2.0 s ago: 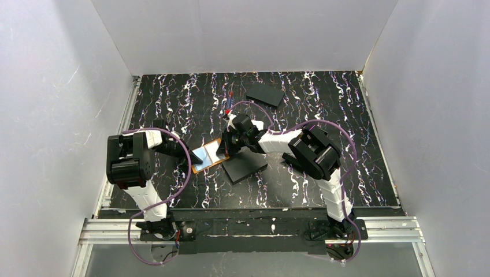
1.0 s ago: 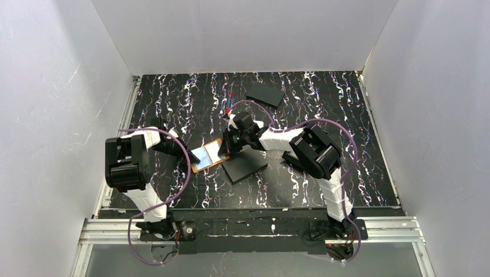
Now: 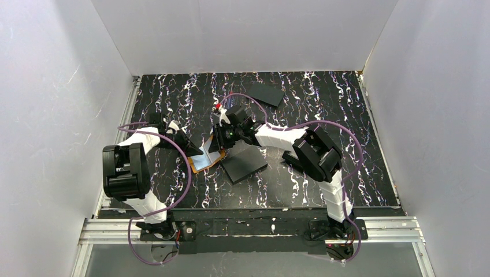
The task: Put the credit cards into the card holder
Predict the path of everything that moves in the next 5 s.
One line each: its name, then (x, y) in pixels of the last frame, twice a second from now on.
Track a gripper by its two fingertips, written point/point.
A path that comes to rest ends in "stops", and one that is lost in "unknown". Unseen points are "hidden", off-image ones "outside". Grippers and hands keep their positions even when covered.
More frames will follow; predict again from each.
robot's left gripper: (203, 153)/(203, 152) (205, 152)/(206, 152) (198, 162)/(199, 161) (198, 162)/(199, 161) (198, 161)/(199, 160) (197, 154)/(198, 153) (195, 150)/(197, 148) (195, 151)/(201, 147) (194, 151)/(202, 147) (196, 151)/(203, 147) (209, 149)/(211, 147)

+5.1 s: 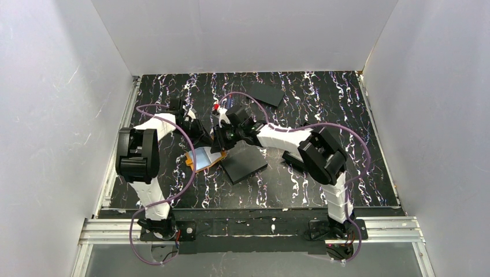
robot's left gripper: (213, 145)/(215, 143) (213, 150)/(215, 148) (212, 150)/(214, 148) (206, 143)/(211, 139) (202, 160)/(205, 158) (201, 162)/(203, 161) (200, 162)/(202, 161) (195, 150)/(200, 148) (197, 151)/(202, 148) stops
robot's right gripper: (211, 151)/(213, 151) (218, 156)/(219, 156) (222, 156)/(223, 156) (222, 156)/(223, 156) (217, 151)/(218, 150) (215, 146)/(217, 145) (216, 145)/(217, 145) (214, 146)/(218, 145) (211, 148)/(217, 146) (207, 150)/(213, 148) (211, 152)/(215, 150)

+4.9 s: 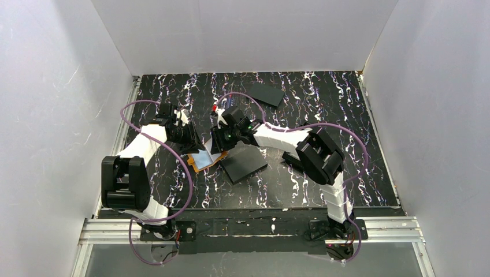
robot's left gripper: (199, 151)/(204, 149) (199, 151)/(205, 149) (200, 152)/(205, 149) (200, 152)/(205, 149) (203, 152)/(209, 149) (208, 152)/(214, 149) (212, 143)/(218, 139) stops
robot's right gripper: (212, 152)/(216, 151) (219, 154)/(223, 152) (219, 154)/(223, 152) (215, 147)/(222, 143) (231, 145)/(240, 140) (275, 135)/(287, 126) (307, 145)/(321, 129) (309, 145)/(317, 135) (310, 140)/(315, 134) (314, 139)/(318, 134) (315, 139)/(319, 134)

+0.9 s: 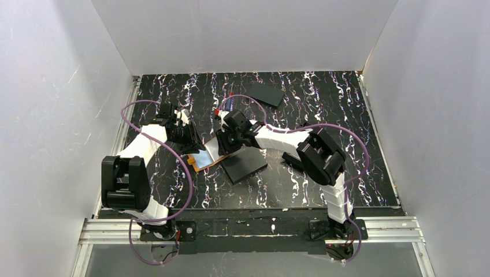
robot's left gripper: (200, 152)/(205, 149) (200, 152)/(205, 149) (202, 152)/(208, 149) (206, 153)/(213, 149) (211, 143)/(217, 138) stops
robot's right gripper: (220, 154)/(224, 152) (215, 149)/(222, 146) (224, 147)/(232, 143) (265, 136)/(276, 130) (305, 142)/(319, 127) (309, 147)/(319, 134) (309, 142)/(314, 135) (313, 139)/(318, 134) stops

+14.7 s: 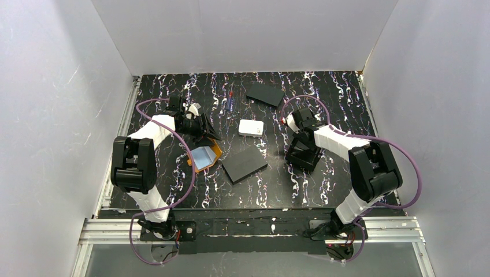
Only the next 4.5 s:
robot's right gripper: (316, 144)/(321, 137) (316, 142)/(321, 135) (316, 142)/(321, 135) (316, 141)/(321, 136) (315, 141)/(319, 136) (316, 140)/(317, 138) (315, 141)/(317, 137) (312, 142)/(316, 137) (309, 146)/(309, 146) (311, 140)/(313, 138)

